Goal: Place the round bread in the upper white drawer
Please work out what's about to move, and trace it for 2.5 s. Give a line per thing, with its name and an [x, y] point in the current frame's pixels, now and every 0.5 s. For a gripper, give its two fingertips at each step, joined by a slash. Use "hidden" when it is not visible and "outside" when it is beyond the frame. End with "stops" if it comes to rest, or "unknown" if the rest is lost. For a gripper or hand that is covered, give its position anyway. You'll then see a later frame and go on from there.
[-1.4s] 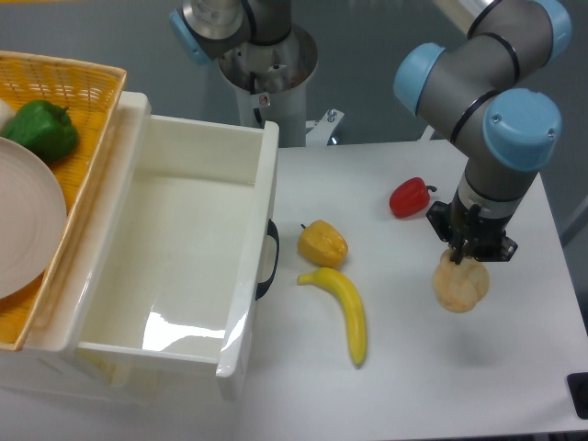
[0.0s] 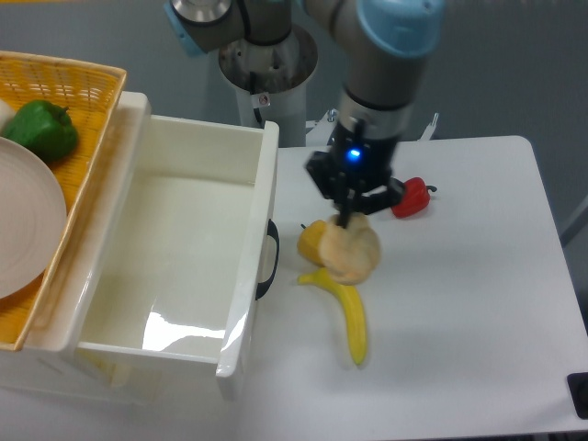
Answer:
round bread: [349, 250] [272, 235] [203, 233] [198, 211] [196, 198] [196, 198]
gripper: [341, 217]/[341, 217] [257, 201]/[257, 201] [213, 210]/[175, 191] [201, 202]/[147, 173] [239, 198]/[186, 172] [335, 205]/[281, 179]

